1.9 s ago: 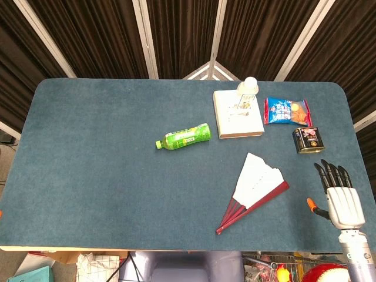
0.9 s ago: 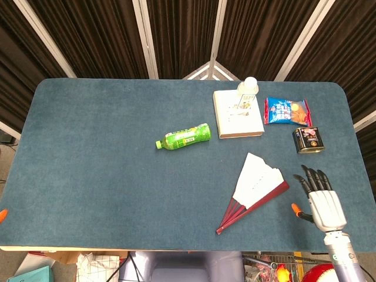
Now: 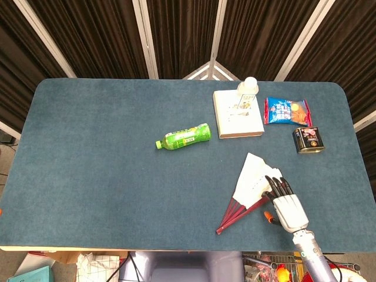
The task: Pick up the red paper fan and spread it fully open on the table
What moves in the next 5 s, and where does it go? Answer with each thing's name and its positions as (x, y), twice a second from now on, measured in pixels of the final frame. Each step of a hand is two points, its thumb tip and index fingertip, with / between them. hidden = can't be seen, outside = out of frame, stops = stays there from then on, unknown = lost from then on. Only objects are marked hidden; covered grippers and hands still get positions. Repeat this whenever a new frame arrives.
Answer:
red and white paper fan: (253, 189) (253, 189) (253, 189) (253, 187) (255, 183) (255, 179) (234, 168) (197, 161) (162, 163) (159, 165) (160, 167)
left robot hand: (1, 210)/(0, 173) (1, 210)/(0, 173) (1, 210)/(0, 173) (1, 210)/(0, 173) (1, 210)/(0, 173) (2, 210)/(0, 173) (11, 207)/(2, 167) (26, 201)/(14, 161) (55, 189)/(45, 151) (96, 175)/(88, 140) (132, 178)/(127, 144)
right robot hand: (266, 212)/(263, 196) (260, 212)/(258, 198) (256, 210)/(255, 200) (254, 205)/(254, 198) (255, 199)/(255, 192) (254, 187)/(255, 180) (232, 174)/(231, 168) (196, 167)/(192, 160) (163, 168)/(159, 162) (160, 171)/(157, 164) (161, 172)/(158, 166)

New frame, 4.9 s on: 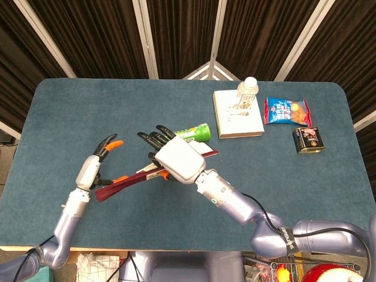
red and white paper fan: (160, 167) (161, 167) (167, 165) (172, 164) (178, 151) (176, 146) (177, 143) (174, 145) (167, 148) (156, 148) (154, 150)
left robot hand: (127, 177)/(122, 142) (153, 182)/(147, 152) (169, 177)/(164, 152) (160, 172)/(159, 162) (136, 166)/(134, 158) (119, 163)/(117, 156) (114, 160)/(112, 154) (110, 163)/(109, 158) (106, 167)/(106, 161) (98, 166)/(103, 154) (78, 164)/(92, 135)
right robot hand: (160, 172)/(158, 166) (162, 172)/(160, 165) (168, 171)/(166, 164) (176, 167)/(174, 161) (198, 155)/(196, 149) (210, 154)/(208, 147) (217, 155)/(215, 149) (224, 156)/(218, 140) (237, 155)/(226, 129) (262, 155)/(250, 121) (271, 156)/(262, 122)

